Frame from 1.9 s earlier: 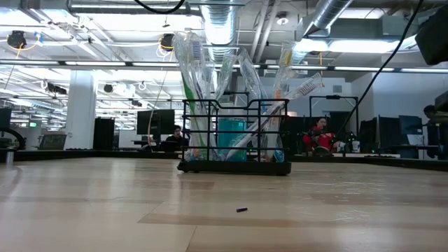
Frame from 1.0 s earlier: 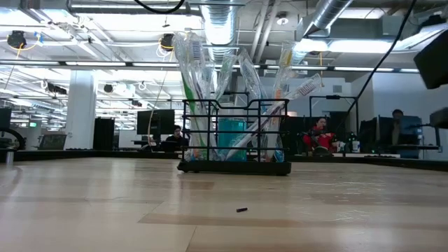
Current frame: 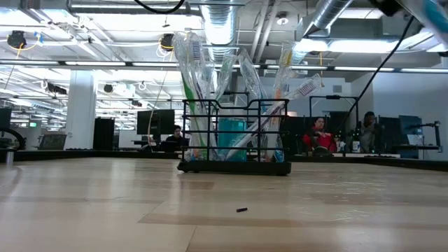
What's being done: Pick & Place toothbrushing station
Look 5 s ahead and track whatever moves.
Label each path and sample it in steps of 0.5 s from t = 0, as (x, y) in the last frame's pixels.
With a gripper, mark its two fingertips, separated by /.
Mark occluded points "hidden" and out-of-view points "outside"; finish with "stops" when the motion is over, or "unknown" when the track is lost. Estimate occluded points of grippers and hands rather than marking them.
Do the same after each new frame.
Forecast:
blue toothbrush in clear wrapper: (431, 14) (344, 11) (294, 6) (271, 10) (270, 22) (272, 37) (271, 52) (267, 72) (268, 81) (275, 86) (279, 89)
robot's right gripper: outside outside outside outside outside (261, 3)/(261, 5) (260, 14)/(260, 14) (245, 46)/(245, 47) (246, 48)/(247, 52) (250, 31)/(250, 38) (275, 32)/(275, 38)

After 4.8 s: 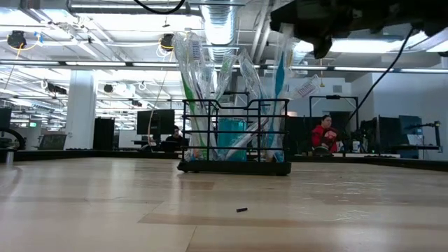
robot's right gripper: (270, 19)/(269, 26) (274, 34)/(274, 39) (307, 10)/(304, 18) (379, 30)/(373, 43) outside outside outside outside outside outside (410, 107)/(410, 107)

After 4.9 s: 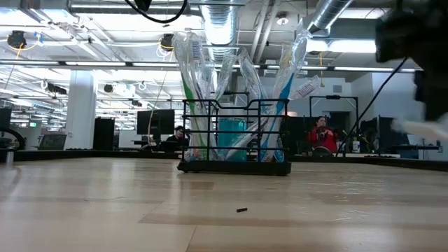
orange toothbrush in clear wrapper: (442, 132) (393, 114) (342, 74) (325, 30) (330, 4) (334, 117) (335, 171) stops
robot's right gripper: (431, 124)/(431, 124) (365, 62)/(365, 62) (338, 13)/(338, 13) outside outside outside (346, 41)/(346, 41) (350, 86)/(350, 86) (344, 112)/(344, 112) (338, 128)/(338, 128) (342, 154)/(334, 154)

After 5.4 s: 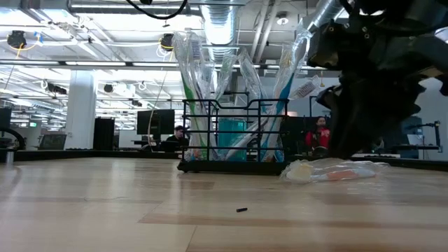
orange toothbrush in clear wrapper: (335, 171) (335, 171) (335, 171) (335, 171) (335, 171) (335, 171) (338, 172) (346, 162) (351, 133) (326, 17) (319, 1)
robot's right gripper: (338, 158)/(330, 157) (330, 158)/(322, 156) (333, 158)/(324, 155) (332, 157)/(321, 153) (338, 157)/(320, 151) (332, 165)/(317, 159) (330, 175)/(321, 170) (334, 167)/(334, 167) (324, 125)/(324, 125) outside outside

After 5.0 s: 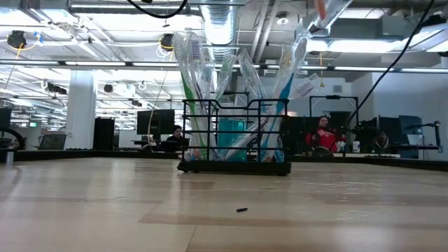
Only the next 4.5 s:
blue toothbrush in clear wrapper: (284, 94) (284, 94) (284, 94) (284, 94) (284, 95) (284, 95) (283, 96) (281, 100) (278, 105) (278, 106)
orange toothbrush in clear wrapper: (319, 1) (292, 1) (284, 7) (279, 12) (274, 18) (263, 25) (262, 36) (262, 47) (263, 56) (271, 67)
robot's right gripper: outside outside outside outside outside outside (255, 17)/(255, 17) (255, 25)/(255, 25) (254, 34)/(254, 34) (264, 44)/(264, 44)

